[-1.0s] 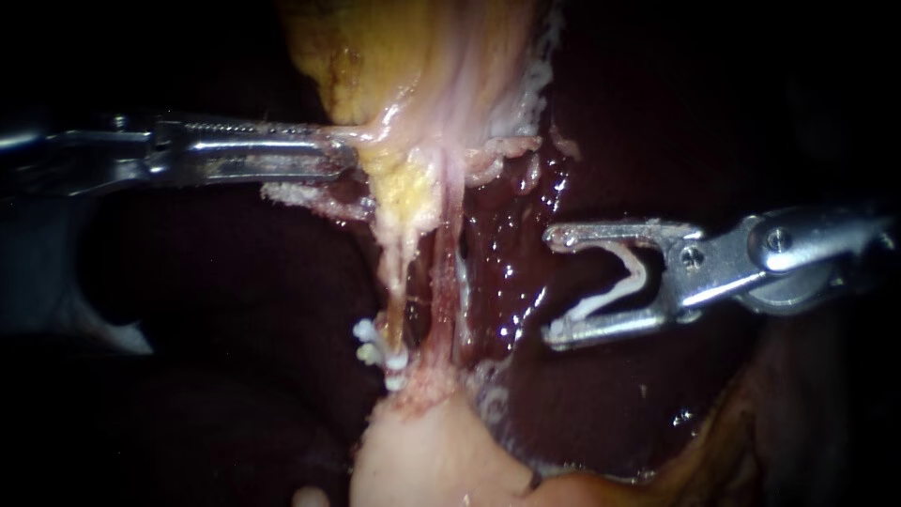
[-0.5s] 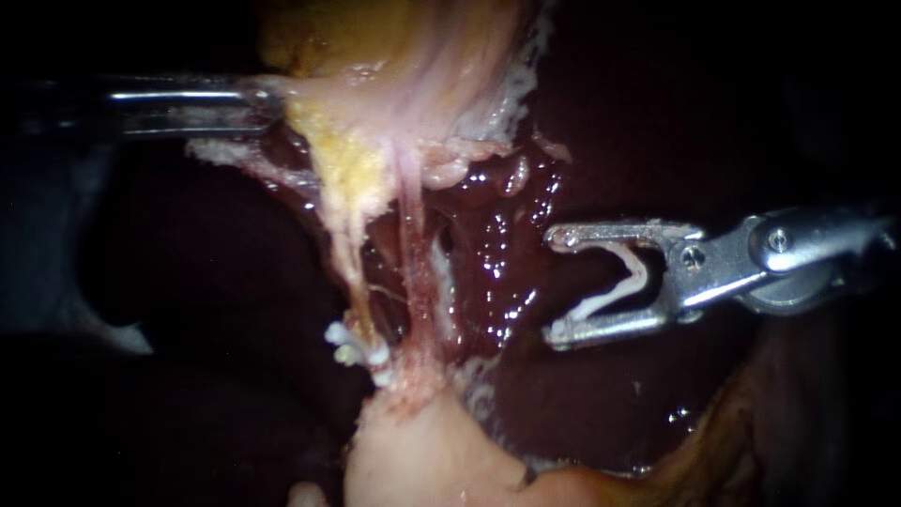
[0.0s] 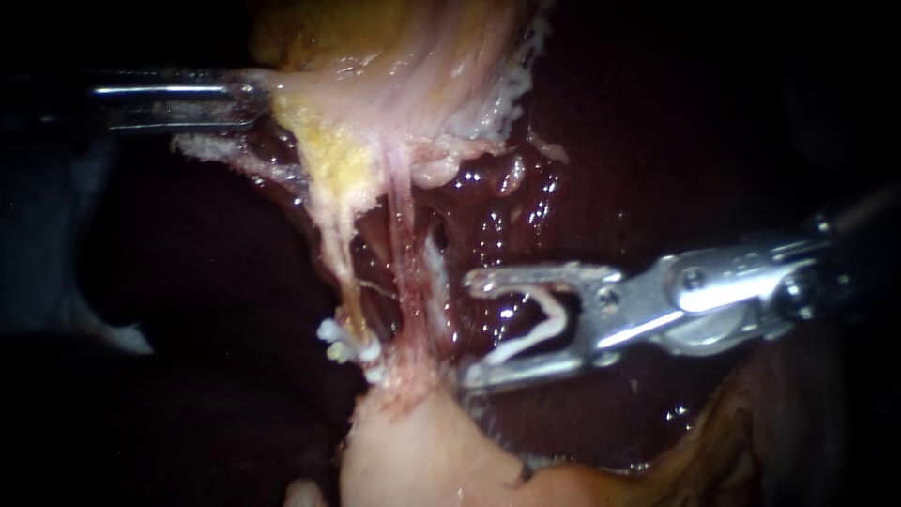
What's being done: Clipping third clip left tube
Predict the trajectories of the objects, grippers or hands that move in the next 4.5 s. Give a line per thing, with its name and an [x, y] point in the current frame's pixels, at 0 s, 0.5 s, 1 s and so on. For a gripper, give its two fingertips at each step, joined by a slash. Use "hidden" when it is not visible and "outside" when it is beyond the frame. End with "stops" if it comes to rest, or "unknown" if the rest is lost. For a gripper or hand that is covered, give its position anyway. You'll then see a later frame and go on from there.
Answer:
white surgical clip: [525, 320] [434, 321] [407, 295] [361, 296] [318, 291] [308, 284] [301, 275] [297, 262] [294, 249] [291, 241]
right gripper: [467, 282]/[463, 380] [383, 290]/[370, 379] [363, 265]/[342, 353] [315, 269]/[300, 355] [266, 264]/[259, 344] [255, 257]/[243, 337] [246, 251]/[234, 322] [243, 245]/[234, 296] [239, 239]/[234, 269] [237, 235]/[234, 253]

